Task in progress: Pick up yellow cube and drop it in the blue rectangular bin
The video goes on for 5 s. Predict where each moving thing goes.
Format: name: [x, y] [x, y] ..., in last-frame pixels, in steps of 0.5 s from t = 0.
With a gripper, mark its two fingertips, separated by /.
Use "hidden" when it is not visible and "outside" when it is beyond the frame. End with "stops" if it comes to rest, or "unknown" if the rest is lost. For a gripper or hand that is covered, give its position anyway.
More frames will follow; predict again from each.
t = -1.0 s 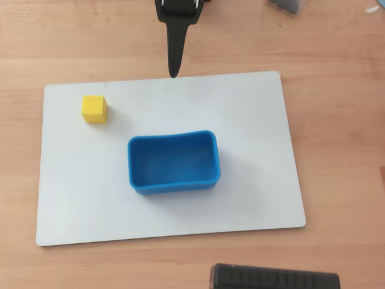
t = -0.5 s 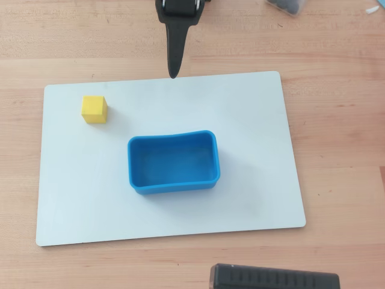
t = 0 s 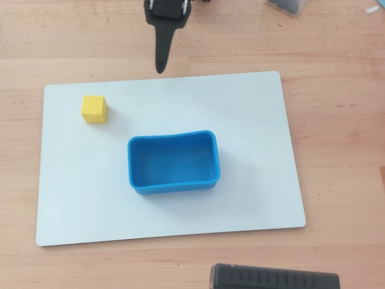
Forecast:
yellow cube: [94, 110] [94, 110] [94, 110] [94, 110] [95, 109] [95, 108] [95, 107] [111, 104] [135, 105] [161, 122] [176, 157]
gripper: [159, 76]/[159, 76] [122, 75]/[122, 75] [94, 92]/[94, 92] [88, 104]/[89, 100] [85, 99]/[93, 81] [87, 106]/[94, 88] [94, 108]/[101, 93] [101, 105]/[106, 94] [133, 112]/[137, 100] [160, 128]/[162, 116] [176, 165]/[177, 153]

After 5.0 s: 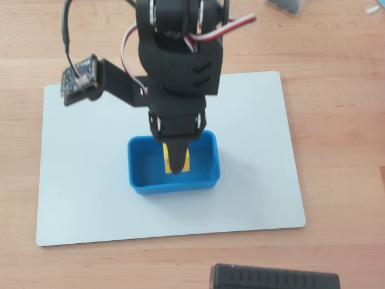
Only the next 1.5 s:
yellow cube: [176, 157] [169, 169] stops
gripper: [176, 165]/[177, 153] [176, 172]/[177, 157] [167, 142]/[168, 137] [161, 81]/[161, 81]

